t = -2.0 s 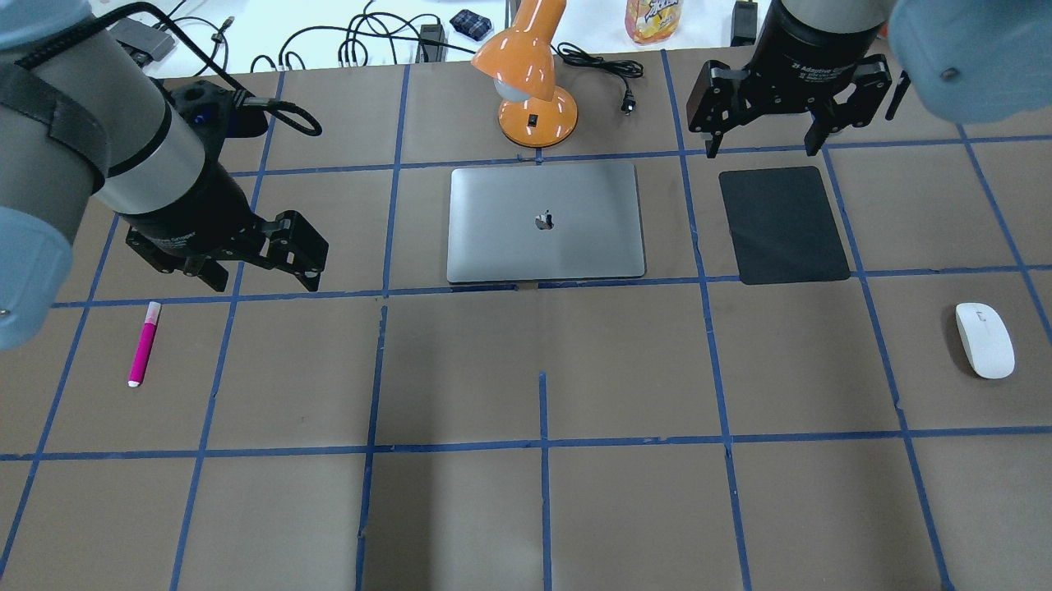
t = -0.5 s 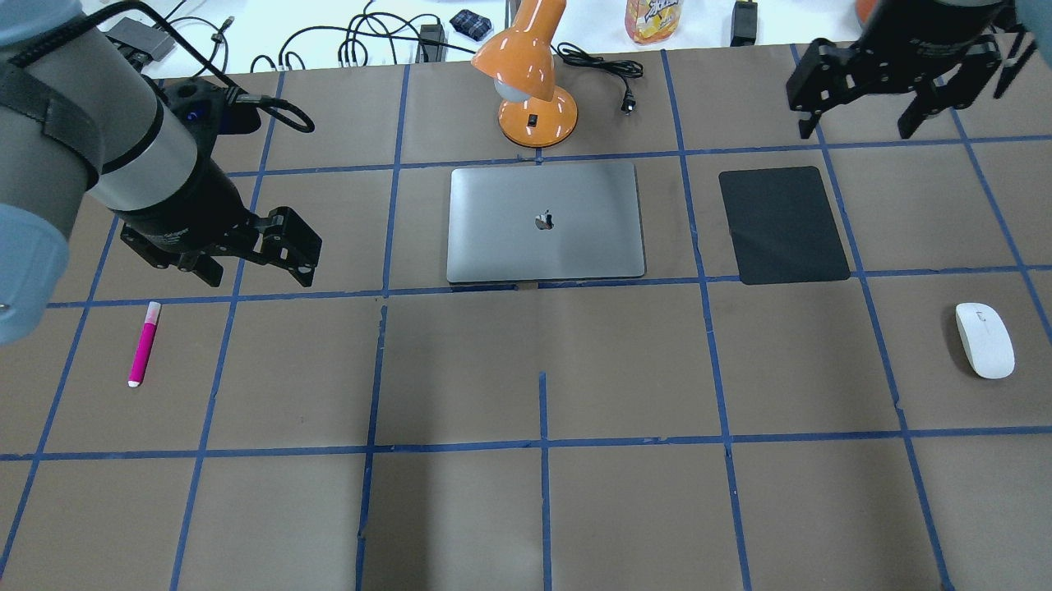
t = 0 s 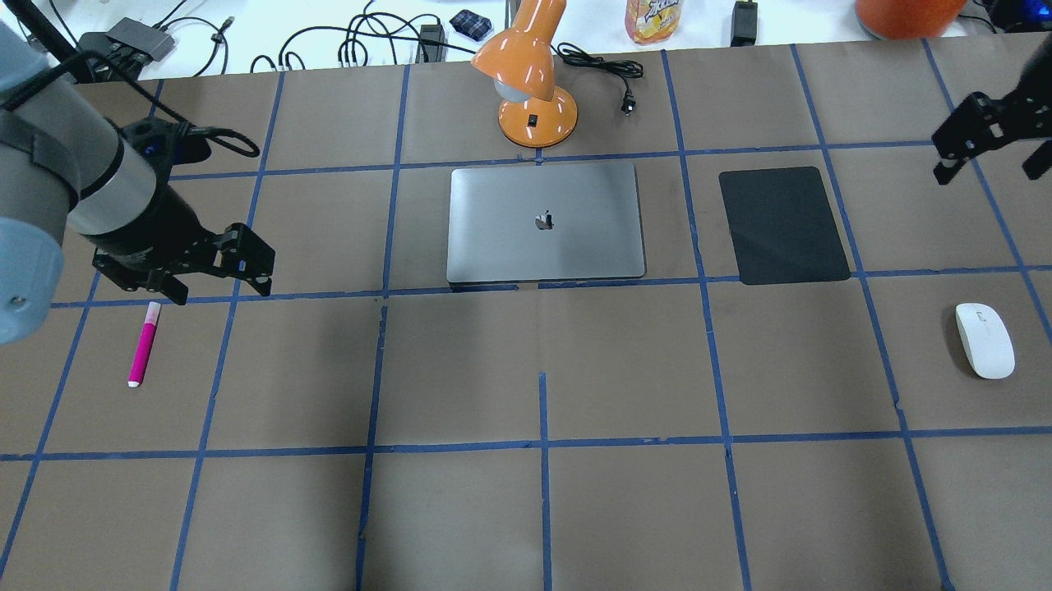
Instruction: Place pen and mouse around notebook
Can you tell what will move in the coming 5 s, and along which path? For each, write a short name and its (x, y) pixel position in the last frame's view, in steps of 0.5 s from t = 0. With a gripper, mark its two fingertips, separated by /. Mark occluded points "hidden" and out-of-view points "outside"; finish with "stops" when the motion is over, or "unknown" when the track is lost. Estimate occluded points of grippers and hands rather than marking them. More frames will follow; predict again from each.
pink marker pen: (145, 343) (145, 343) (145, 343) (145, 343) (145, 343) (145, 343) (142, 341) (140, 329) (164, 296) (238, 276) (323, 271)
white computer mouse: (985, 340) (985, 340) (985, 340) (985, 340) (985, 340) (984, 340) (984, 338) (971, 311) (875, 230) (814, 201) (790, 210)
robot's left gripper: (193, 296)/(269, 288) (138, 318)/(205, 315) (95, 337)/(155, 338) (99, 344)/(155, 345) (109, 345)/(163, 345) (127, 349)/(164, 349) (139, 345)/(149, 345) (127, 336)/(137, 336) (149, 300)/(159, 297) (231, 278)/(241, 273) (324, 276)/(331, 268)
robot's right gripper: (939, 176)/(1023, 172) (992, 247)/outside (978, 296)/(1049, 293) (967, 319)/(1032, 315) (953, 332)/(1014, 328) (950, 336)/(1009, 332) (956, 338)/(995, 336) (964, 308)/(1005, 306) (858, 224)/(898, 220) (787, 193)/(824, 191) (769, 207)/(805, 206)

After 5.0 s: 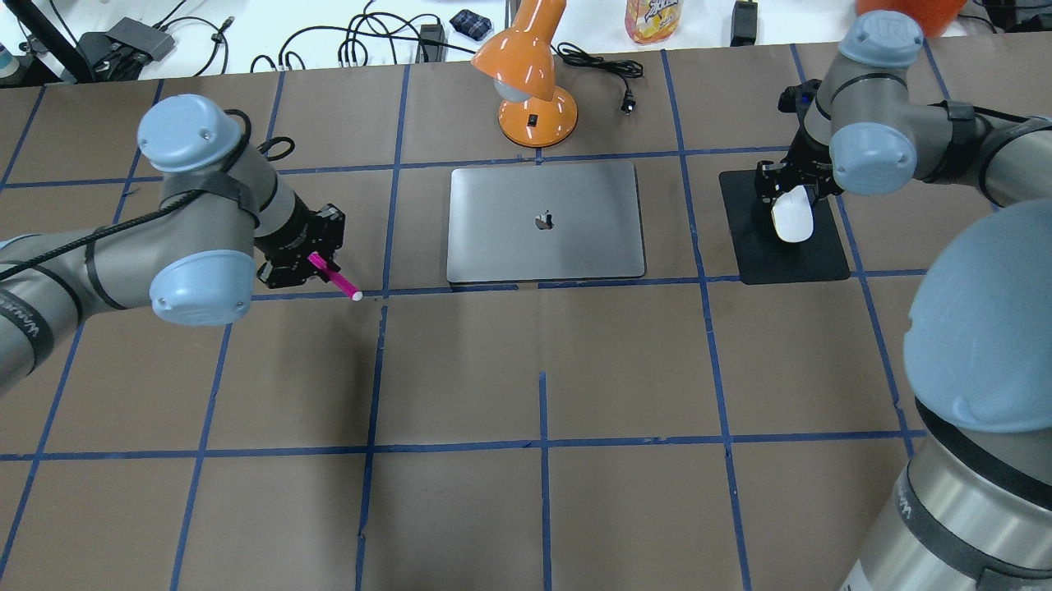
pink marker pen: (327, 271) (408, 288) (460, 297) (509, 294) (527, 303) (535, 316) stops
robot's left gripper: (329, 276)/(336, 269) (409, 296)/(414, 287) (462, 303)/(465, 294) (513, 298)/(516, 289) (532, 312)/(535, 303) (530, 325)/(544, 292) (454, 310)/(501, 272) (348, 276)/(413, 253) (253, 266)/(327, 251) (220, 271)/(301, 258) (193, 276)/(279, 271)
robot's right gripper: (769, 208)/(805, 207) (765, 206)/(820, 204) (772, 180)/(840, 179) (718, 167)/(803, 171) (682, 135)/(773, 134) (683, 125)/(774, 124) (685, 130)/(776, 128) (683, 136)/(774, 134) stops

